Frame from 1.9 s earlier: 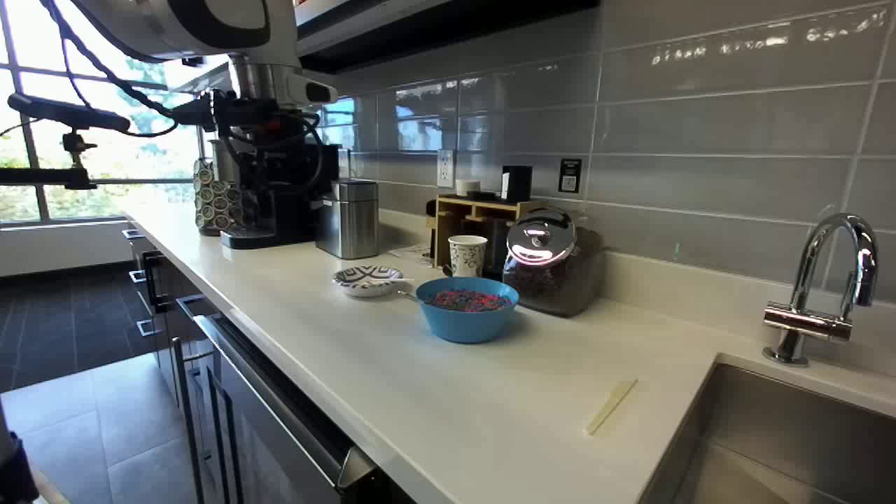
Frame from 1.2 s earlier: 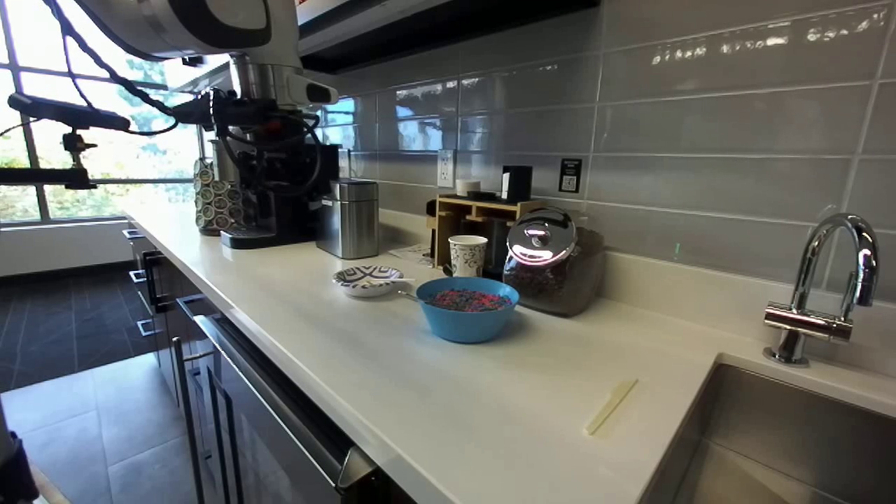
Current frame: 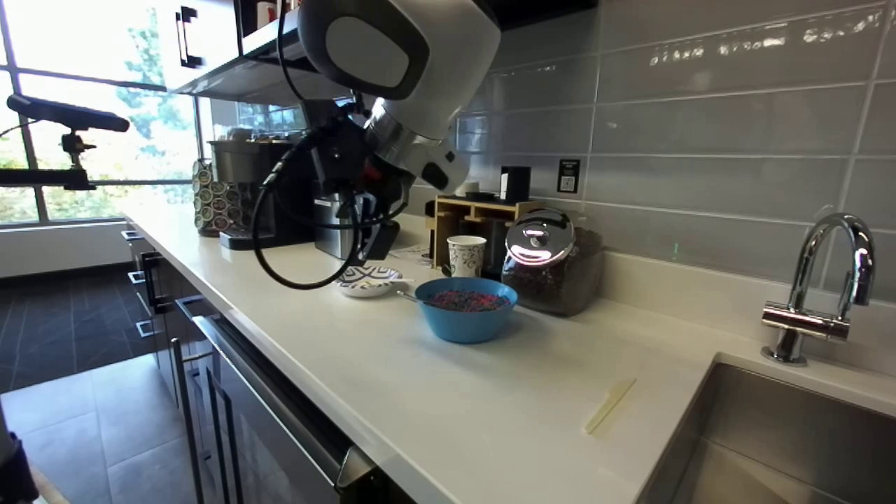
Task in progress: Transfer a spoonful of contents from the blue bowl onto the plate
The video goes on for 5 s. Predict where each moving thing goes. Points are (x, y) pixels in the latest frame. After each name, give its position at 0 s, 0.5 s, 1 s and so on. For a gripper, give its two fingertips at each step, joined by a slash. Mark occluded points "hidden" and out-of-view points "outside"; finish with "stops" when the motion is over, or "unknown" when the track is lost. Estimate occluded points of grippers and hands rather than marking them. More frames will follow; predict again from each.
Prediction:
metal spoon: (430, 301) (430, 301) (430, 301) (430, 301) (430, 301) (430, 301) (430, 301) (431, 299) (436, 293) (434, 283) (426, 277)
gripper: (358, 261)/(344, 217) (357, 260)/(343, 216) (382, 273)/(380, 223) (395, 310)/(401, 257) (397, 310)/(404, 279) (405, 299)/(406, 296) (412, 299)/(413, 297) (412, 294)/(412, 294) (399, 285)/(399, 284) (393, 270)/(393, 269) (380, 264)/(380, 263)

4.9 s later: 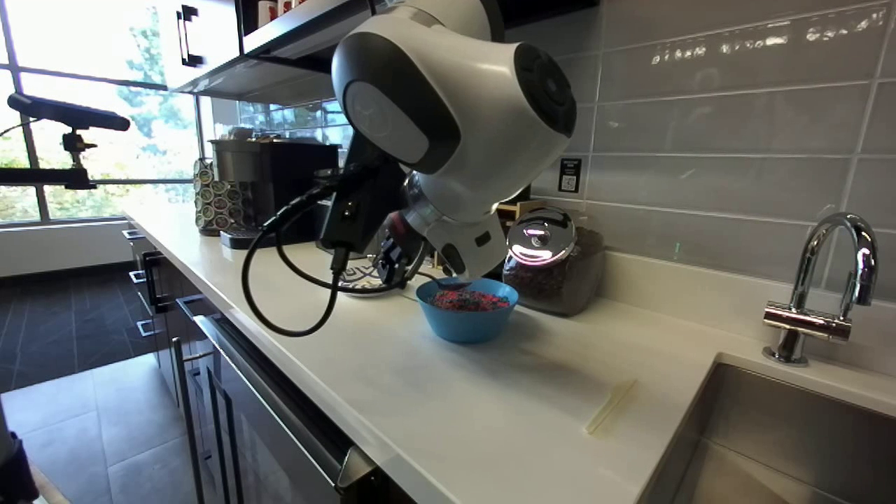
metal spoon: (426, 277) hidden hidden hidden hidden hidden hidden (355, 272) (351, 273) (348, 271) (343, 265)
gripper: (382, 264)/(382, 264) (375, 253)/(375, 252) (365, 244)/(365, 244) (355, 235)/(355, 235) (327, 223)/(328, 223) (304, 215)/(304, 215) (304, 238)/(304, 238) (309, 257)/(309, 257) (315, 264)/(315, 263) (316, 267)/(316, 267) (314, 274)/(314, 274)

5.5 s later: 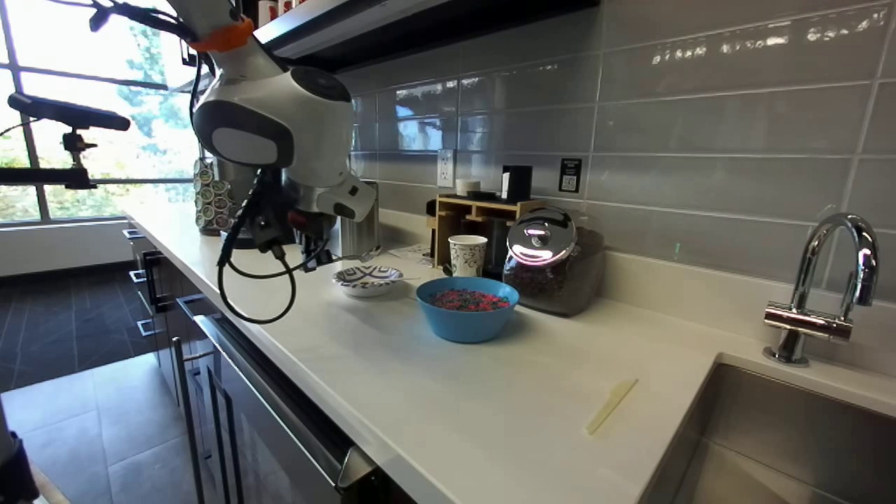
metal spoon: (343, 258) (362, 231) (391, 216) (413, 227) (424, 246) (435, 267) (444, 285) (447, 292) (445, 295) hidden hidden
gripper: (311, 268)/(311, 268) (312, 232)/(312, 231) (351, 203)/(351, 203) (369, 205)/(369, 205) (382, 213)/(382, 213) (396, 231)/(396, 230) (405, 246)/(405, 246) (410, 249)/(410, 249) (411, 256)/(411, 255) (411, 260)/(411, 260) (398, 277)/(415, 255)

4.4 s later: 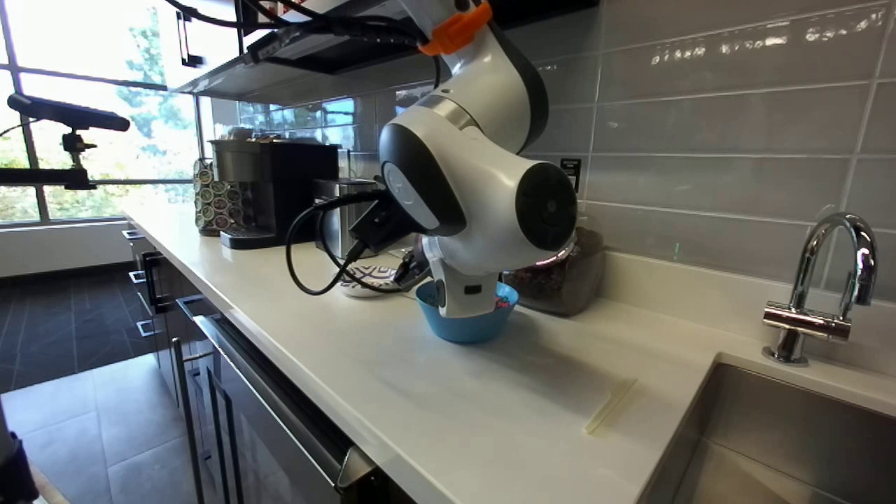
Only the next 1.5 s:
gripper: (411, 260)/(411, 260) (400, 274)/(415, 257) (389, 279)/(411, 236) (377, 239)/(379, 194)

